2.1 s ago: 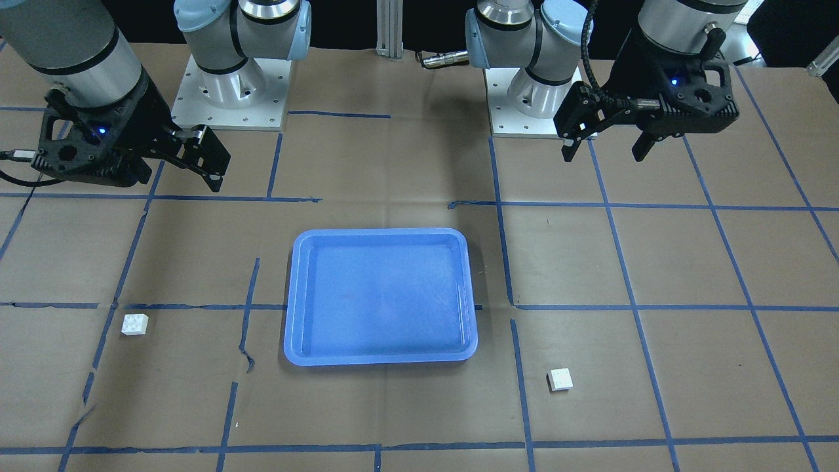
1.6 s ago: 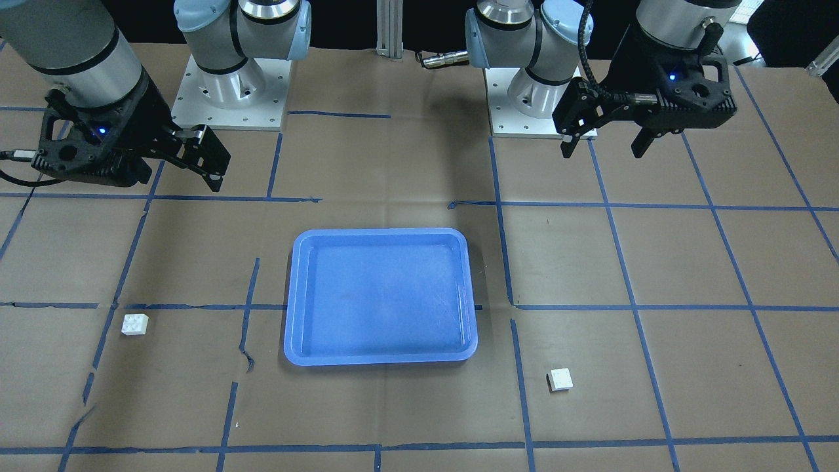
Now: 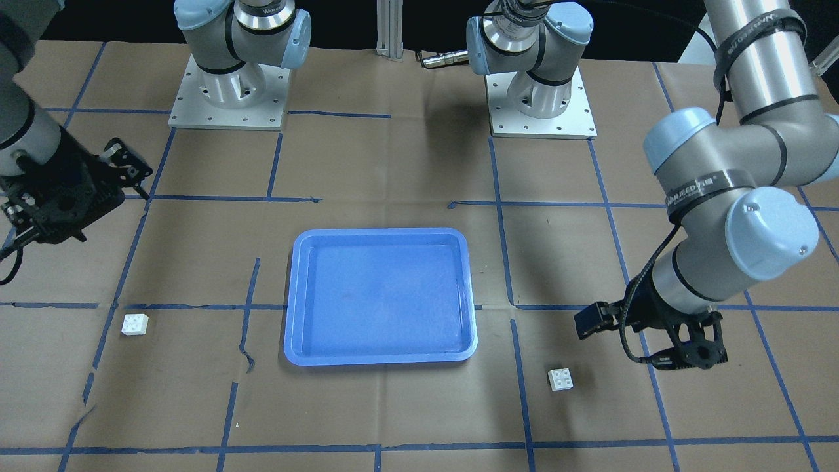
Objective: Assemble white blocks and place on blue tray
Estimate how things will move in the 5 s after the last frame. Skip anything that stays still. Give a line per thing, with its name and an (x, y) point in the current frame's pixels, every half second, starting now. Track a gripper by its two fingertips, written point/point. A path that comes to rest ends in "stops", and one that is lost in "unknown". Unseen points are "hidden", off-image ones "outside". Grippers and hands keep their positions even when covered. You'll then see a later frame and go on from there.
white block: (560, 379) hidden hidden hidden hidden hidden hidden (431, 305) (417, 313) (407, 318) (407, 315)
white block: (134, 324) (134, 324) (134, 324) (134, 324) (134, 324) (134, 324) (134, 324) (134, 324) (134, 324) (137, 320) (146, 308)
robot's left gripper: (631, 322)/(581, 328) (602, 384)/(557, 390) (584, 389)/(542, 394) (569, 387)/(552, 389) (554, 380)/(535, 380) (458, 332)/(439, 326) (425, 304)/(408, 296) (419, 308)/(410, 293) (412, 328)/(406, 312) (400, 324)/(396, 307) (402, 322)/(395, 294)
robot's right gripper: (146, 197)/(87, 234) (87, 232)/(50, 286) (78, 271)/(58, 327) (109, 303)/(93, 354) (134, 308)/(118, 355) (147, 301)/(133, 347) (146, 306)/(135, 345) (143, 312)/(135, 342) (139, 316)/(133, 339) (139, 318)/(134, 336) (121, 319)/(115, 338)

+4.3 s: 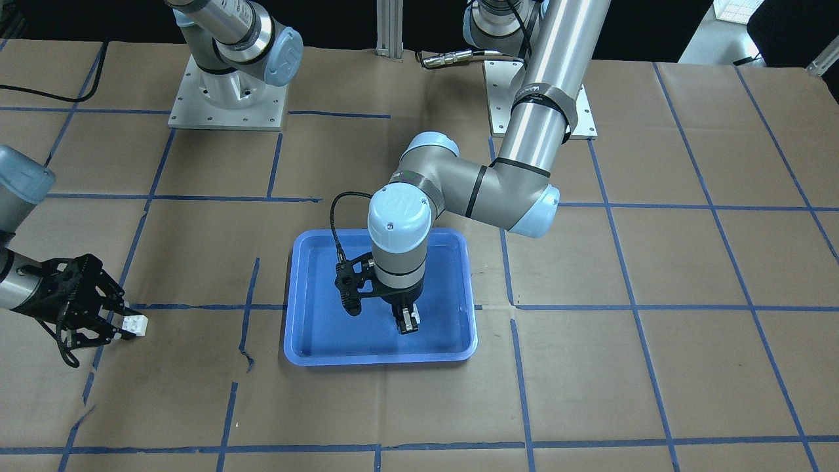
white block: (134, 324) (143, 312) (152, 300) (161, 287) (166, 285) (173, 283) (189, 278) (225, 278) (290, 284) (344, 292) (374, 306)
robot's left gripper: (402, 327)/(398, 310) (401, 319)/(396, 300) (403, 324)/(394, 289) (403, 319)/(395, 285) (406, 316)/(396, 276) (409, 312)/(396, 271) (449, 264)/(424, 222) (537, 187)/(495, 146) (586, 174)/(534, 138) (607, 171)/(541, 160) (613, 159)/(547, 156)
robot's right gripper: (139, 318)/(134, 336) (129, 320)/(123, 338) (125, 305)/(118, 324) (164, 283)/(159, 302) (174, 277)/(169, 296) (176, 277)/(171, 297) (187, 275)/(182, 294) (224, 269)/(220, 288) (294, 274)/(291, 293) (360, 288)/(357, 305) (378, 298)/(377, 316)

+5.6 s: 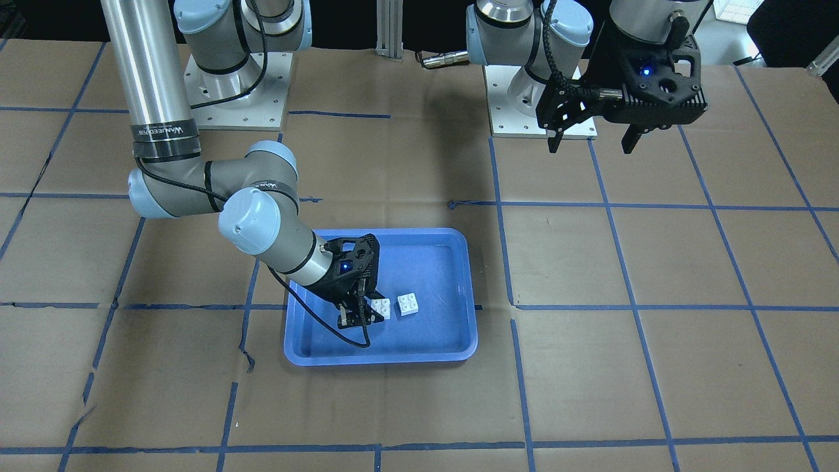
white block: (379, 309) (383, 309) (386, 308) (388, 305) (390, 303) stops

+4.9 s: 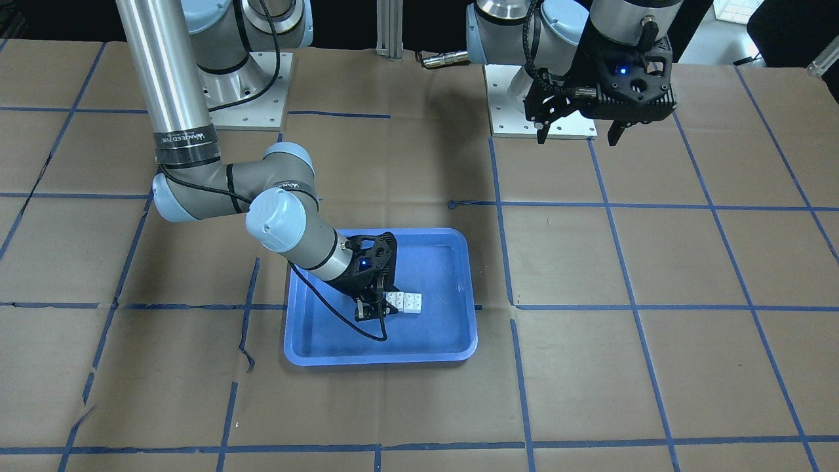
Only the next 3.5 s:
robot's right gripper: (397, 294)/(395, 311) (397, 291)/(395, 312) (393, 282)/(389, 325) (373, 284)/(362, 330) (319, 268)/(287, 314) (271, 253)/(218, 288) (217, 208)/(149, 225) (209, 161)/(141, 158)

